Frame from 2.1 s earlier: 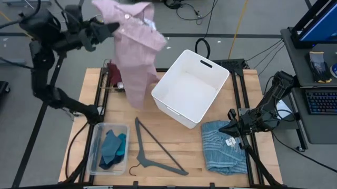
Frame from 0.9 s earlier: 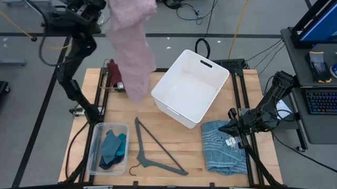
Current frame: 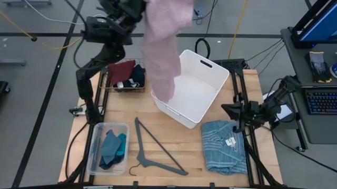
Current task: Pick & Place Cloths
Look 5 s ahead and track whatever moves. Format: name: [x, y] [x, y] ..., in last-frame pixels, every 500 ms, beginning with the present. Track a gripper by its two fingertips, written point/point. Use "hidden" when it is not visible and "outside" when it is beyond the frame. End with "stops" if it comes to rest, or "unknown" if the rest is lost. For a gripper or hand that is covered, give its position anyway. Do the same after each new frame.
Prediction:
pink shirt: [165, 40] [184, 38] [199, 43] [206, 56] [203, 67] [197, 77] [193, 85] [193, 87] [193, 89] [193, 92] [194, 93]
robot's left gripper: outside outside [188, 15]/[188, 15] [199, 28]/[199, 28] [193, 48]/[193, 48] [190, 64]/[190, 65] [193, 81]/[193, 81] [190, 82]/[191, 82] [188, 84]/[189, 85] [184, 81]/[189, 85] [181, 71]/[186, 77]
robot's right gripper: [221, 106]/[221, 106] [214, 106]/[214, 106] [213, 106]/[213, 106] [213, 107]/[213, 107] [213, 107]/[213, 107] [213, 107]/[213, 107] [213, 107]/[213, 107] [213, 106]/[213, 106] [213, 106]/[213, 106] [213, 106]/[213, 106] [214, 114]/[214, 111]

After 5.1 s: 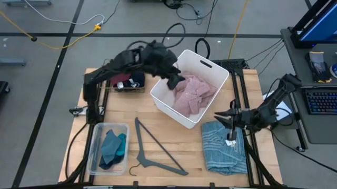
blue striped shirt: [224, 148] [224, 148] [224, 148] [224, 148] [224, 148] [224, 148] [224, 148] [224, 148] [224, 149] [222, 152] [219, 153]
robot's left gripper: [180, 72]/[184, 79] [175, 90]/[176, 96] [174, 109]/[174, 110] [172, 110]/[172, 110] [168, 113]/[168, 113] [153, 113]/[153, 113] [147, 116]/[147, 116] [142, 117]/[142, 117] stops
robot's right gripper: [214, 116]/[215, 113] [212, 134]/[212, 133] [216, 152]/[216, 152] [223, 159]/[223, 159] [229, 164]/[228, 162] [230, 159]/[230, 153] [222, 153]/[229, 146] [219, 146]/[227, 141] [215, 147]/[224, 146] [214, 146]/[223, 145] [215, 142]/[221, 142]

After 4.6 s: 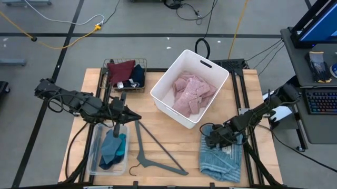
blue striped shirt: [221, 153] [219, 154] [214, 152] [209, 151] [195, 151] [180, 138] [189, 112] [203, 84] [208, 69] [198, 75] [190, 83]
robot's left gripper: [142, 117]/[142, 118] [142, 117]/[142, 118] [142, 117]/[142, 118] [142, 117]/[142, 118] [142, 117]/[142, 118] [141, 120]/[141, 121] [140, 122]/[139, 123] [141, 123]/[141, 124] [135, 119]/[135, 120] [130, 115]/[130, 116] [128, 114]/[128, 115]
robot's right gripper: [214, 146]/[223, 145] [216, 142]/[221, 142] [217, 141]/[217, 141] [205, 145]/[205, 145] [196, 149]/[196, 149] [185, 141]/[185, 140] [202, 99]/[202, 99] [220, 71]/[220, 70] [210, 68]/[210, 68] [199, 69]/[200, 68] [192, 74]/[192, 74]

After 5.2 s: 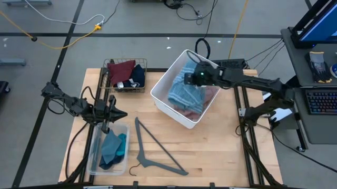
blue striped shirt: [189, 87] [188, 92] [186, 93] stops
robot's right gripper: [188, 79]/[188, 79] [186, 86]/[186, 86] [184, 85]/[188, 85] [188, 78]/[192, 79] [196, 78]/[196, 78] [201, 95]/[201, 95] [209, 106]/[209, 106] [220, 111]/[220, 111] [226, 108]/[226, 108] [221, 112]/[221, 112] [215, 117]/[215, 117]

